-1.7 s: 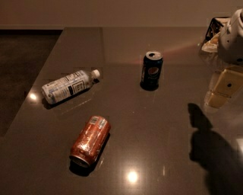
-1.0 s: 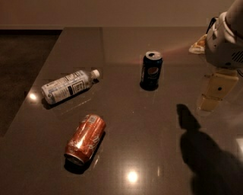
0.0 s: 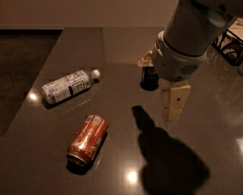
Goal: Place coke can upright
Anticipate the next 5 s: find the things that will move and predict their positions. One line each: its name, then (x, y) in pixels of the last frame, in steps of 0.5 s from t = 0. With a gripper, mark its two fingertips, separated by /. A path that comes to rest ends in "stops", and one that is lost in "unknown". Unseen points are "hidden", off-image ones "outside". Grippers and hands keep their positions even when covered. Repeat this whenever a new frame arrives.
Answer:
robot gripper: (170, 125)/(138, 64) (160, 132)/(118, 74) (151, 139)/(98, 84) (148, 141)/(90, 88) (143, 142)/(86, 90) (134, 147)/(78, 97) (125, 153)/(69, 109) (118, 158)/(60, 120) (110, 161)/(58, 128) (101, 160)/(62, 136) (96, 157)/(68, 136)

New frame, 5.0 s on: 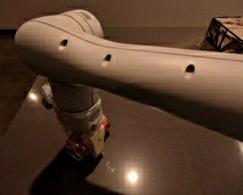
red coke can: (88, 137) (91, 128) (91, 124) (90, 121) (89, 117) (89, 114) (89, 113) (88, 111) (84, 108) (78, 109) (71, 113)
robot gripper: (96, 157)/(68, 136) (97, 149)/(72, 125) (93, 144)/(71, 119) (87, 140)/(69, 114) (83, 137)/(68, 111) (82, 134)/(70, 107) (81, 132)/(72, 105) (77, 129)/(71, 101) (71, 125)/(68, 95) (64, 124)/(64, 94) (58, 129)/(59, 97)

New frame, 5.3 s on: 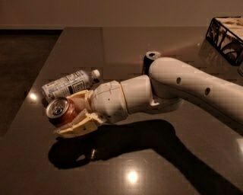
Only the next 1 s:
red coke can: (68, 118) (67, 122) (68, 125)
robot gripper: (54, 133)/(57, 101) (52, 136)/(57, 105) (52, 137)/(58, 108)

